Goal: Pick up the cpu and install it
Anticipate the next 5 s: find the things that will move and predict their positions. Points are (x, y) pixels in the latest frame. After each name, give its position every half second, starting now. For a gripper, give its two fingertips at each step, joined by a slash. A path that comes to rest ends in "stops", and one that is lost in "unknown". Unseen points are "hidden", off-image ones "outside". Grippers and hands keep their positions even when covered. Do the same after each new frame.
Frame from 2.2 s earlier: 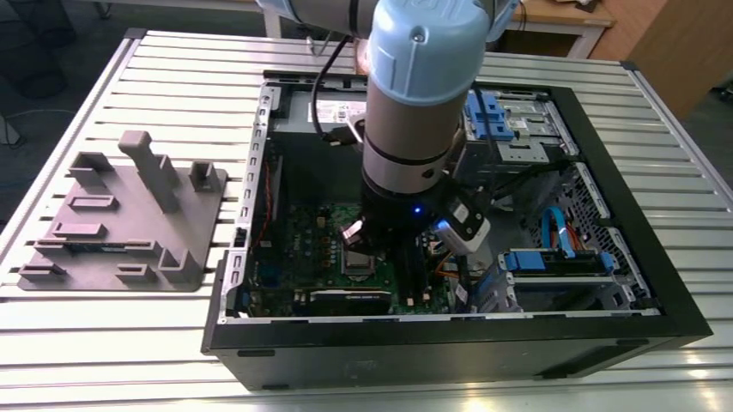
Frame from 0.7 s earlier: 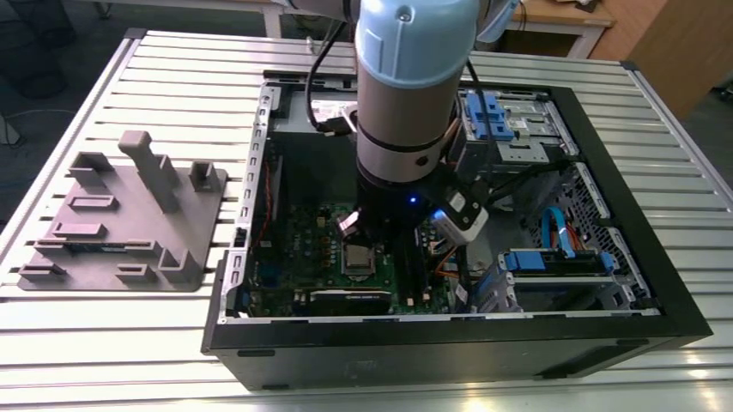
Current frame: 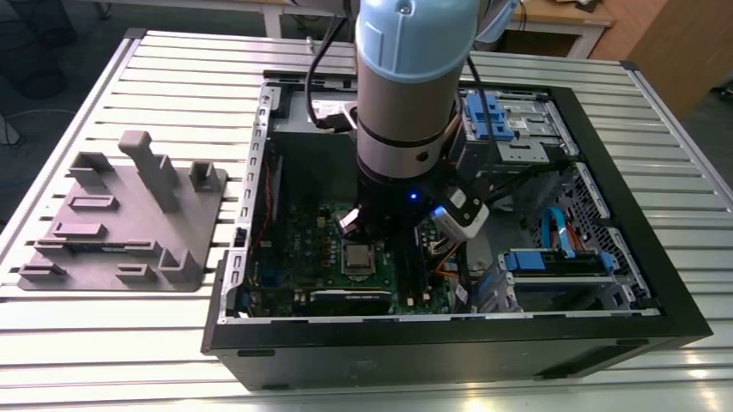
gripper: (390, 256)/(390, 256) (391, 255)/(390, 255) (391, 254)/(390, 254) (391, 251)/(391, 251) (391, 249)/(391, 249) (391, 245)/(391, 246) (392, 241)/(391, 241) (392, 237)/(392, 237) stops

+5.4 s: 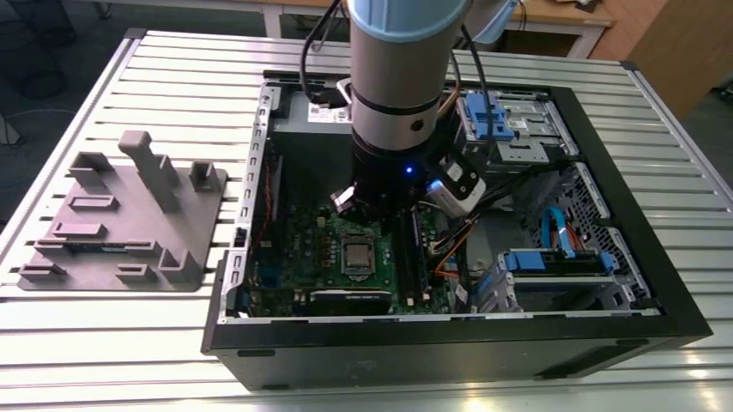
metal CPU socket lever: (377, 229) (377, 229) (377, 229) (377, 229) (377, 231) (377, 233) (377, 235) (377, 239) (377, 242) (376, 245) (376, 249)
gripper: (387, 238)/(387, 238) (387, 240)/(386, 240) (386, 241)/(386, 241) (386, 241)/(386, 242) (385, 244)/(385, 244) (385, 247)/(384, 247) (384, 249)/(384, 249) (385, 255)/(384, 255) (385, 259)/(384, 259) (385, 264)/(384, 264) (385, 268)/(384, 268)

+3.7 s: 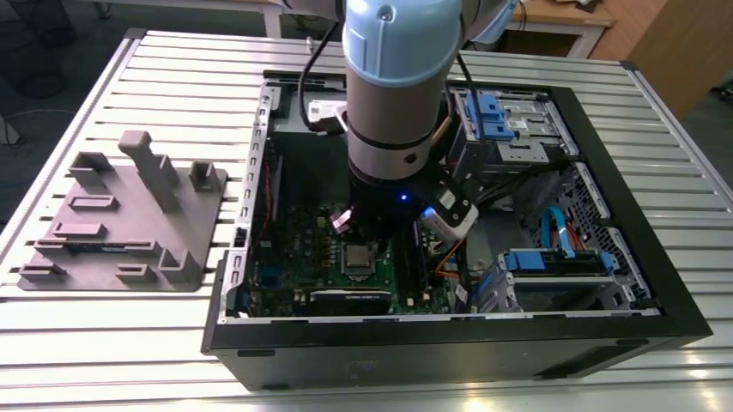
metal CPU socket lever: (377, 240) (377, 244) (376, 247) (376, 250) (376, 253) stops
gripper: (385, 257)/(384, 257) (385, 261)/(384, 261) (385, 266)/(384, 266) (385, 269)/(384, 269) (385, 272)/(384, 273) (385, 275)/(385, 275) (386, 276)/(386, 277) stops

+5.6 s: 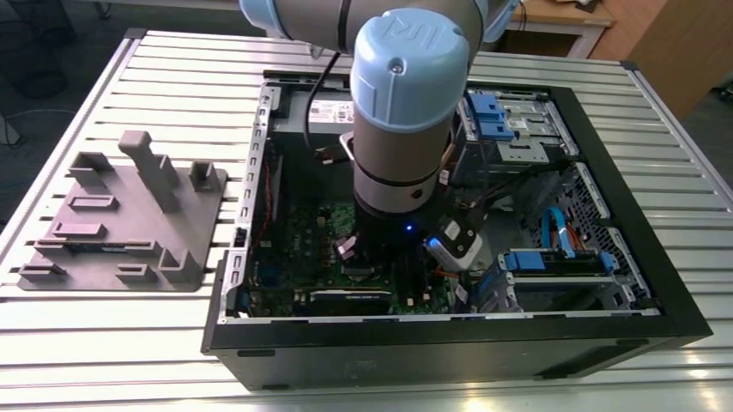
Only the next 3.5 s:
gripper: (390, 277)/(389, 277) (391, 273)/(390, 273) (391, 270)/(391, 270) (390, 269)/(390, 269) (381, 264)/(381, 264) (376, 263)/(375, 263) (373, 263)/(373, 263) (369, 263)/(369, 263)

